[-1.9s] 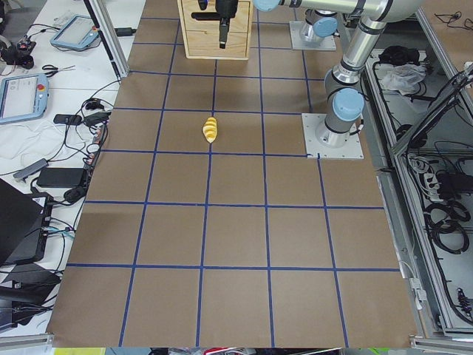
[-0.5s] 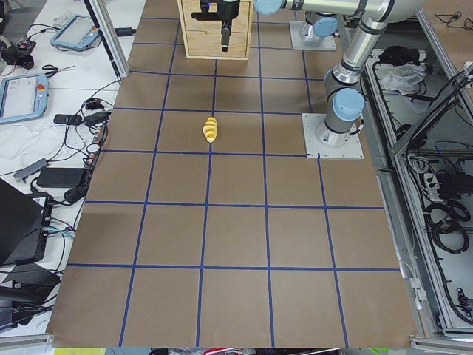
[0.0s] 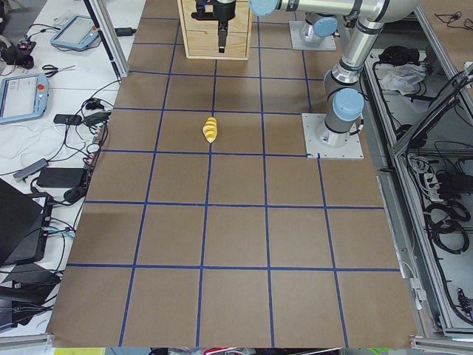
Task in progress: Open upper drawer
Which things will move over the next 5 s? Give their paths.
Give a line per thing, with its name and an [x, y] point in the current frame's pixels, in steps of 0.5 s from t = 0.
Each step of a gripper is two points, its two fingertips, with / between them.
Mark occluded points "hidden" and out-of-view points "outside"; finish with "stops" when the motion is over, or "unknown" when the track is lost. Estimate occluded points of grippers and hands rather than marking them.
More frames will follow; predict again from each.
black two-finger gripper: [222, 53]/[222, 50] [215, 43]/[215, 41] [209, 34]/[209, 32] [210, 32]/[210, 30] [212, 33]/[212, 31] [213, 35]/[213, 33] [213, 38]/[213, 36] [214, 40]/[214, 38] [214, 42]/[214, 40] [214, 44]/[214, 41] [213, 46]/[213, 44]

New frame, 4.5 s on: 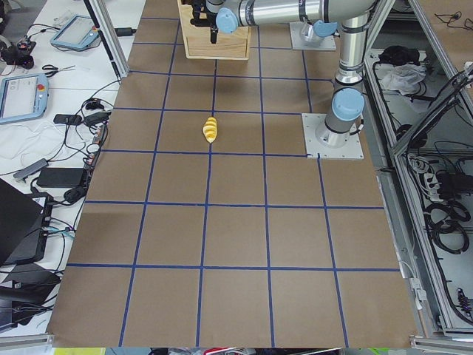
wooden drawer with black handle: [215, 10] [215, 12] [215, 14] [214, 16] [214, 16] [214, 16] [214, 16] [214, 16] [214, 17] [214, 19] [214, 22]
black two-finger gripper: [214, 44]/[214, 41] [213, 46]/[213, 44] [213, 48]/[213, 46] [213, 50]/[213, 48] [214, 49]/[214, 47] [214, 48]/[214, 46] [214, 49]/[214, 47] [214, 50]/[214, 47] [213, 51]/[213, 49] [213, 54]/[213, 52] [212, 57]/[212, 54]

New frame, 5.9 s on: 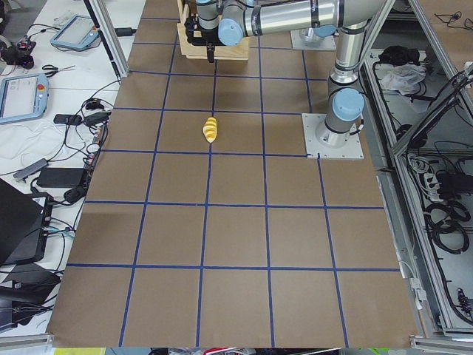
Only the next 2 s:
black two-finger gripper: [211, 62]/[211, 60] [213, 61]/[213, 59] [218, 57]/[218, 55] [223, 53]/[223, 51] [226, 51]/[226, 49]

